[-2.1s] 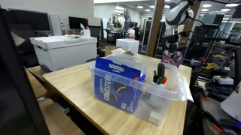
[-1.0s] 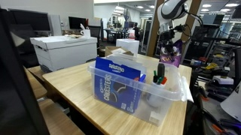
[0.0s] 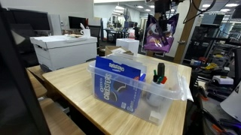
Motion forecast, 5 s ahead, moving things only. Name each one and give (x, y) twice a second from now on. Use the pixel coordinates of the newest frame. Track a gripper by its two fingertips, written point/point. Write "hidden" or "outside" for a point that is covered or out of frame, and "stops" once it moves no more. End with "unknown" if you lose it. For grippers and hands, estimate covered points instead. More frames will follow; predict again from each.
purple Mini Eggs bag: (160, 34) (158, 31) (146, 45) (128, 57) (133, 59) (133, 61) (134, 59) (135, 56) (136, 53) stops
gripper: (162, 38)/(162, 39) (162, 35)/(163, 36) (146, 53)/(147, 53) (130, 59)/(131, 60) (136, 59)/(137, 60) (136, 60)/(137, 60) (135, 56)/(138, 58) (134, 50)/(138, 51) (146, 48)/(153, 41) (150, 41)/(155, 30) (150, 42)/(153, 39)

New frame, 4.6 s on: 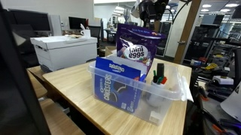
gripper: (149, 41)/(153, 31) (150, 43)/(153, 41) (154, 45)/(152, 47) (157, 45)/(154, 48) (158, 43)/(154, 46) (157, 42)/(152, 44) (161, 36)/(156, 37) (164, 27)/(159, 28) stops

